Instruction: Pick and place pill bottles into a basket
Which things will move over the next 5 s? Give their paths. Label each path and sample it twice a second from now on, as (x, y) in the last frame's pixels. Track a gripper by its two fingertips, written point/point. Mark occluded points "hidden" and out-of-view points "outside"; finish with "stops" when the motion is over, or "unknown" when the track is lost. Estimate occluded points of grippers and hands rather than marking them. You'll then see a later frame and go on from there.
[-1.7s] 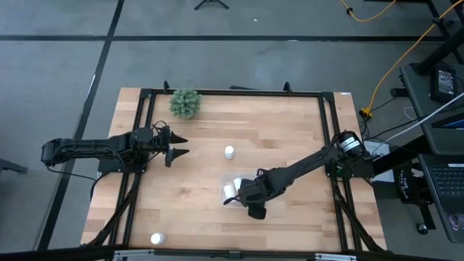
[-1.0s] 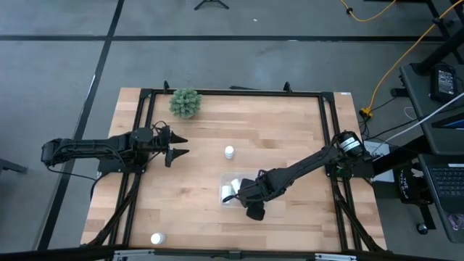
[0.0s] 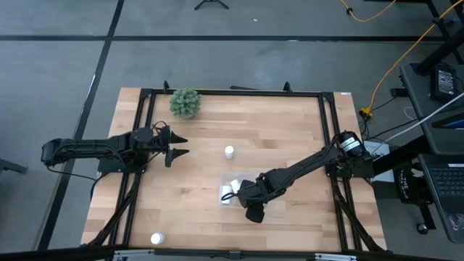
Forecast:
robot's right gripper: (253, 208)/(257, 198) (253, 210)/(259, 195) (248, 210)/(254, 193) (235, 189)/(244, 175) (233, 190)/(244, 178) (238, 193)/(250, 182) (235, 197)/(247, 187) (236, 196)/(243, 189) (230, 197)/(237, 191) (230, 196)/(237, 189) (229, 192)/(241, 184)

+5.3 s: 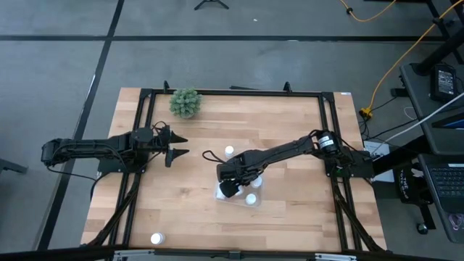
white pill bottle: (237, 187) (236, 187) (235, 186) (236, 184) (238, 185) (239, 186) (240, 187) hidden hidden hidden (206, 149)
white pill bottle: (251, 199) (251, 199) (251, 194) (253, 187) (254, 185) (255, 186) (254, 186) (249, 186) stops
robot's left gripper: (188, 141)/(189, 151) (188, 142)/(189, 151) (188, 141)/(189, 151) (188, 141)/(189, 151) (188, 141)/(189, 151) (188, 141)/(189, 151) (188, 141)/(189, 151) (188, 141)/(189, 151) (188, 141)/(189, 151) (187, 131)/(185, 142) (190, 134)/(186, 146)
robot's right gripper: (235, 189)/(246, 182) (231, 191)/(241, 184) (229, 189)/(239, 181) (230, 189)/(240, 182) (234, 191)/(243, 183) (235, 192)/(243, 185) (236, 191)/(242, 186) (227, 187)/(233, 181) (224, 183)/(229, 176) (209, 160)/(213, 152) (203, 148)/(208, 140)

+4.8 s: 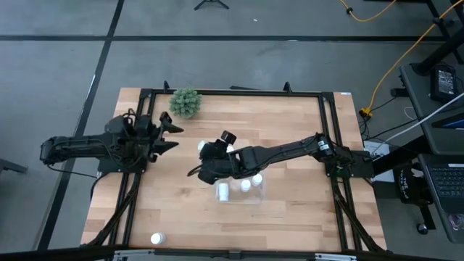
white pill bottle: (207, 149) (204, 149) (202, 148) (202, 148) (201, 148) (201, 149) (201, 149) (202, 150) (203, 150) (205, 156) (216, 164)
robot's left gripper: (184, 131)/(180, 143) (199, 138)/(194, 152) (201, 136)/(197, 151) (201, 137)/(197, 149) (200, 141)/(197, 148) (200, 143)/(197, 150) (199, 143)/(197, 151) (200, 142)/(197, 149) (200, 142)/(197, 149) (204, 150)/(202, 156) (217, 157)/(214, 164)
robot's right gripper: (204, 153)/(209, 144) (199, 149)/(205, 140) (197, 150)/(203, 141) (196, 150)/(201, 141) (196, 150)/(201, 141) (195, 152)/(201, 140) (195, 153)/(203, 137) (200, 154)/(208, 139) (218, 147)/(228, 134) (243, 136)/(257, 125) (267, 135)/(282, 123)

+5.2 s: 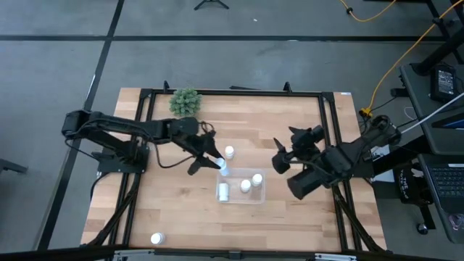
white pill bottle: (223, 167) (233, 174) (235, 178) (236, 179) (243, 184) (249, 189) (254, 193) stops
robot's left gripper: (224, 161)/(221, 168) (236, 170)/(234, 177) (237, 173)/(235, 180) (237, 174)/(235, 181) (241, 177)/(238, 184) (255, 183)/(252, 190) (258, 188)/(255, 195) stops

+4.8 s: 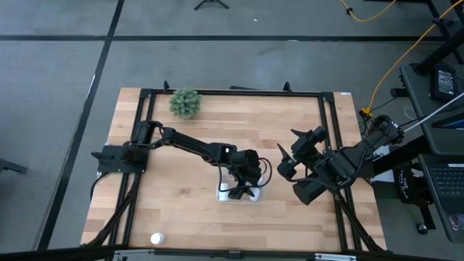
robot's left gripper: (258, 189)/(254, 195) (258, 189)/(254, 195) (258, 189)/(254, 195) (258, 190)/(254, 196) (258, 189)/(254, 197) (258, 186)/(252, 197) (253, 173)/(248, 185) (244, 143)/(240, 158) (219, 141)/(213, 158) (215, 148)/(208, 165) (219, 145)/(214, 162)
robot's right gripper: (278, 144)/(291, 130) (278, 144)/(291, 130) (278, 144)/(291, 130) (278, 144)/(291, 130) (278, 144)/(291, 130) (278, 144)/(291, 130) (278, 153)/(288, 137) (267, 183)/(266, 164) (243, 183)/(233, 168) (233, 181)/(221, 172) (235, 186)/(221, 180)

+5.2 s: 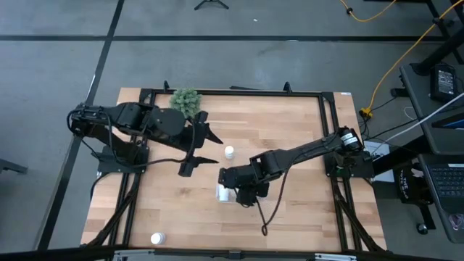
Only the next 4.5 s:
robot's left gripper: (223, 144)/(218, 162) (228, 156)/(225, 172) (220, 153)/(217, 167) (228, 164)/(221, 176) (235, 179)/(228, 188) (231, 177)/(223, 185) (230, 184)/(220, 190) (230, 185)/(221, 189) (230, 189)/(220, 192) (232, 191)/(222, 194)
robot's right gripper: (240, 192)/(225, 188) (237, 185)/(225, 177) (255, 146)/(251, 136) (275, 119)/(279, 106) (280, 124)/(283, 111) (277, 127)/(280, 115) (274, 127)/(278, 114) (271, 126)/(275, 114) stops

